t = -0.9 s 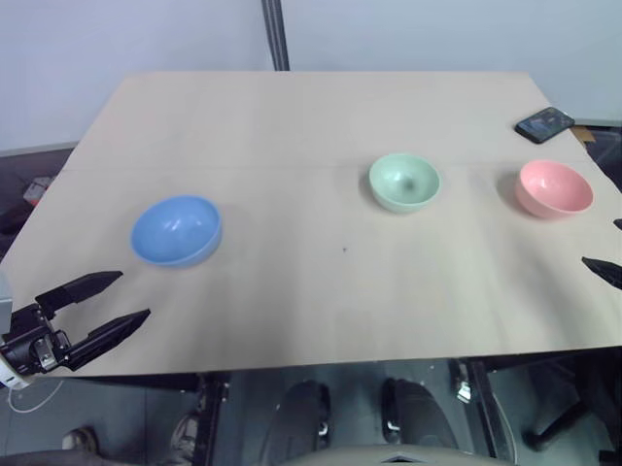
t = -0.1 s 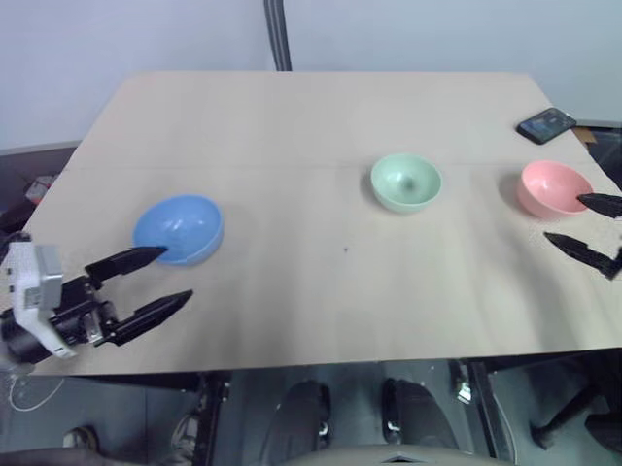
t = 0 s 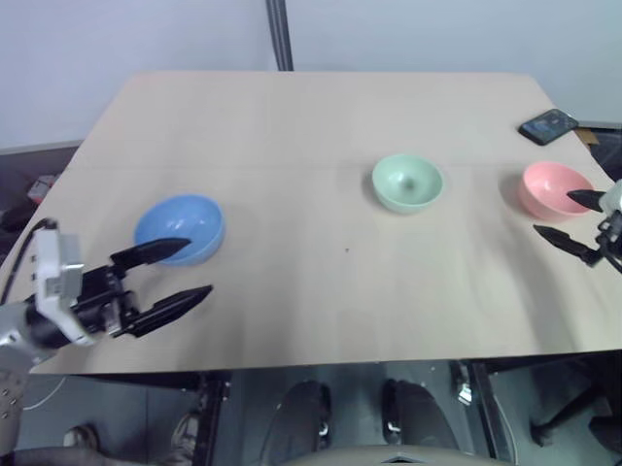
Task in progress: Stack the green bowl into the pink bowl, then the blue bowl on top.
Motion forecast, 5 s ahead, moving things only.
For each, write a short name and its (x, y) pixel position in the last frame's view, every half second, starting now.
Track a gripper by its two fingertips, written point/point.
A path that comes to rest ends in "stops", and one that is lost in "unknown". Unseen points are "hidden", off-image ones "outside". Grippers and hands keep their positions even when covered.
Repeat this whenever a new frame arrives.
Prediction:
pink bowl: (555, 189) (542, 179) (530, 169) (417, 211) (355, 239) (347, 240) (347, 240) (340, 236) (342, 242) (346, 242) (361, 240)
green bowl: (405, 183) (402, 182) (398, 181) (386, 176) (374, 172) (363, 172) (381, 157) (347, 203) (339, 236) (343, 236) (359, 234)
blue bowl: (178, 231) (174, 233) (171, 234) (171, 234) (171, 234) (159, 239) (159, 239) (168, 234) (173, 232) (169, 230) (189, 209)
left gripper: (191, 241)/(214, 286) (222, 234)/(241, 284) (253, 228)/(268, 282) (242, 235)/(258, 284) (237, 235)/(253, 282) (233, 242)/(253, 286) (226, 242)/(251, 285) (203, 230)/(239, 261) (180, 229)/(224, 251) (170, 242)/(201, 264) (211, 229)/(221, 237)
right gripper: (566, 193)/(533, 225) (540, 189)/(515, 213) (515, 184)/(497, 200) (419, 215)/(403, 242) (371, 196)/(363, 238) (384, 175)/(385, 210) (380, 188)/(380, 195) (365, 202)/(368, 234) (370, 189)/(366, 243) (383, 182)/(372, 239) (399, 182)/(383, 237)

